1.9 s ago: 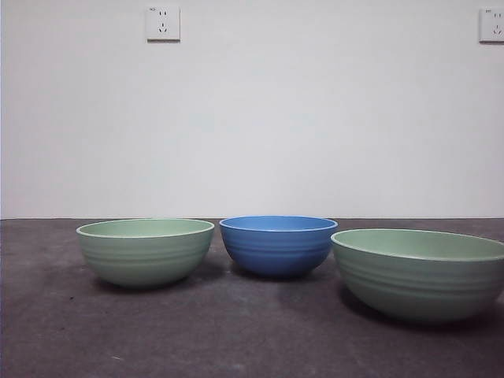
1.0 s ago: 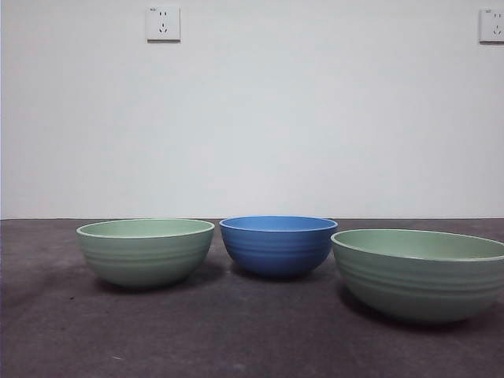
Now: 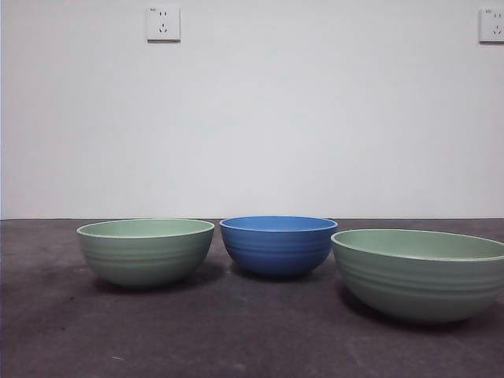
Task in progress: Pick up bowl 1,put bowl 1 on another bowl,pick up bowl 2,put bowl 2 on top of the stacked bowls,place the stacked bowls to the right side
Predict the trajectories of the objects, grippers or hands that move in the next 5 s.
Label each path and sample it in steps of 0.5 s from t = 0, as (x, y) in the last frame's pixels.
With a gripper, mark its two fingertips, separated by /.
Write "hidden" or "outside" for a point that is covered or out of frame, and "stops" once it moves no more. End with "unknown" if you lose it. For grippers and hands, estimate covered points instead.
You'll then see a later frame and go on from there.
green bowl: (420, 276) (420, 276) (420, 276) (413, 260) (369, 157) (311, 193) (279, 229) stops
green bowl: (146, 253) (146, 253) (146, 253) (146, 253) (146, 253) (146, 253) (146, 253) (146, 253) (146, 253) (145, 252) (146, 235)
left gripper: outside outside outside outside outside outside outside (4, 72)/(31, 55) (63, 210)/(126, 199) (77, 246)/(120, 239) (94, 225)/(105, 224)
right gripper: outside (456, 140)/(502, 147) (445, 229)/(484, 231) (458, 236)/(473, 237) (415, 137)/(422, 138) (354, 175)/(361, 174) (309, 209)/(326, 209) (306, 132)/(337, 138) outside outside outside

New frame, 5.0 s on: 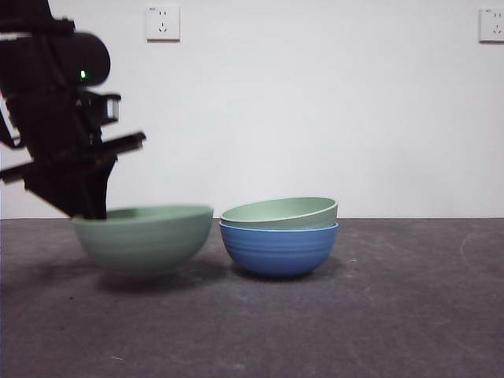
green bowl: (280, 228) (280, 228) (280, 228) (283, 229) (280, 229) (280, 229) (280, 229) (280, 229) (269, 229) (321, 210) (373, 200)
green bowl: (143, 240) (222, 118) (263, 172) (280, 205) (276, 211) (276, 211) (276, 211) (276, 211) (266, 209) (319, 193) (370, 184)
blue bowl: (279, 246) (279, 246) (279, 246) (281, 246) (279, 246) (279, 246) (279, 246) (279, 246) (269, 245) (322, 226) (374, 215)
left gripper: (91, 229)/(102, 228) (168, 116)/(180, 114) (212, 165)/(223, 164) (231, 194)/(244, 194) (222, 199)/(247, 201) (163, 39)/(187, 32) outside outside outside outside outside
right gripper: outside outside outside outside outside outside (294, 198)/(354, 206) (297, 221)/(348, 231) (306, 222)/(329, 225) (357, 203)/(379, 204) (409, 194)/(430, 194)

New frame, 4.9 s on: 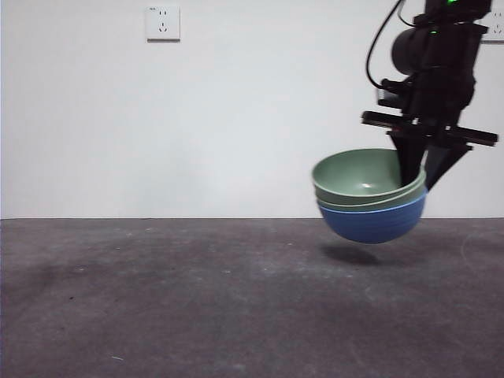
green bowl: (370, 198) (391, 220) (393, 221) (398, 223) stops
green bowl: (368, 182) (388, 202) (392, 206) (397, 208) (401, 209) stops
blue bowl: (372, 213) (392, 234) (395, 236) (399, 237) stops
right gripper: (406, 191)/(428, 191) (427, 213)/(447, 214) (430, 213)/(449, 218) (431, 188)/(460, 193) (441, 128)/(480, 134) outside outside outside outside outside outside

